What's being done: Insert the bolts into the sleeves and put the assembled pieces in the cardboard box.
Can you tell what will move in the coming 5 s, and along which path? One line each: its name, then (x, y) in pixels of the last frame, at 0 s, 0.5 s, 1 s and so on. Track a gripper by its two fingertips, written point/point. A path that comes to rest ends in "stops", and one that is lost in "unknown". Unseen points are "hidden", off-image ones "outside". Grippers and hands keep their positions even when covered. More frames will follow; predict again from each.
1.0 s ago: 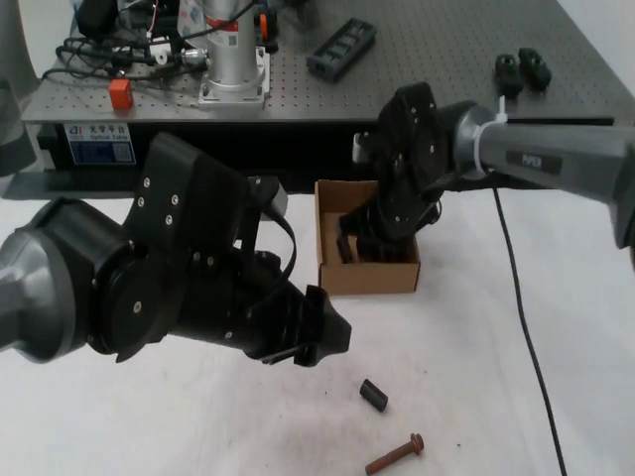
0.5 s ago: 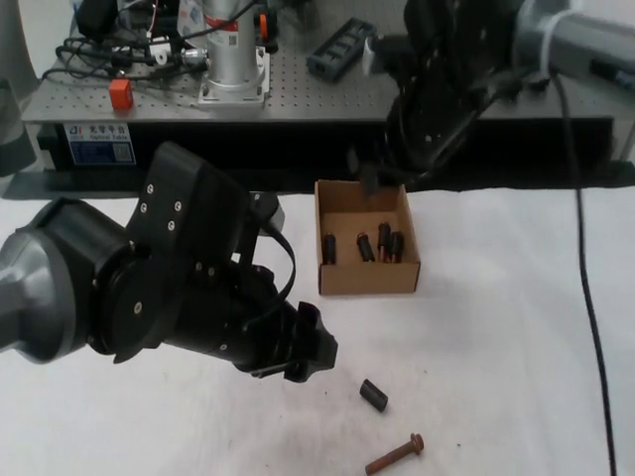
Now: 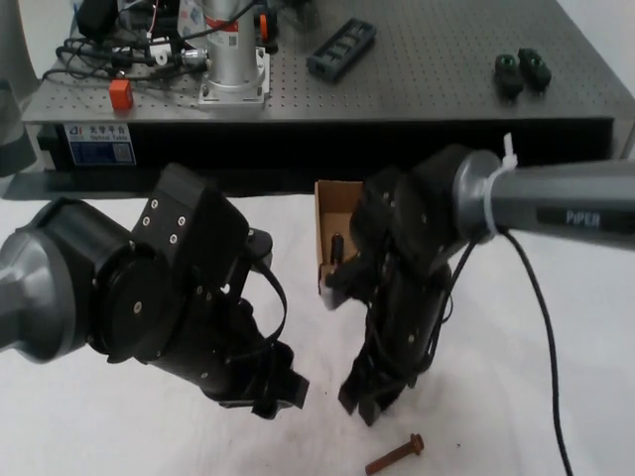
black cylindrical sleeve: hidden hidden hidden (517, 321) (533, 335) (533, 335) (475, 397) (445, 343) (429, 301) (435, 237) (439, 162)
rusty flanged bolt: (396, 454) (396, 454) (396, 454) (396, 454) (396, 454) (393, 448) (388, 274) (413, 251) (431, 251) (436, 230) (439, 170)
left gripper: (302, 395)/(266, 411) (296, 410)/(259, 425) (329, 420)/(291, 426) (416, 421)/(373, 408) (423, 474)/(390, 464) (430, 474)/(399, 454) (425, 266)/(393, 270) (436, 234)/(415, 241) (450, 224)/(421, 242) (421, 248)/(375, 280) (299, 319)/(279, 360)
right gripper: (345, 405)/(368, 418) (344, 426)/(374, 420) (389, 396)/(415, 386) (506, 337)/(516, 331) (524, 353)/(533, 346) (524, 353)/(533, 346) (468, 412)/(475, 403) (435, 360)/(442, 349) (418, 316)/(425, 305) (425, 244)/(432, 242) (401, 175)/(411, 187)

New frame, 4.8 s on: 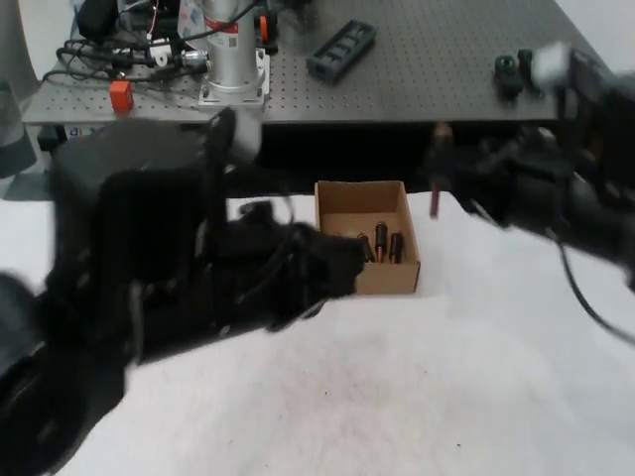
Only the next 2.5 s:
black cylindrical sleeve: (439, 162) hidden (340, 253) stops
rusty flanged bolt: (439, 170) hidden (341, 257) stops
left gripper: (361, 262)/(321, 295) (205, 405)/(216, 457) (147, 453)/(139, 474) (144, 461)/(136, 474) (142, 468)/(132, 474) (139, 474)/(129, 474)
right gripper: (431, 165)/(438, 173) (357, 189)/(372, 208) (352, 181)/(368, 199) (407, 276)/(421, 292) (461, 370)/(474, 384) (516, 464)/(527, 474)

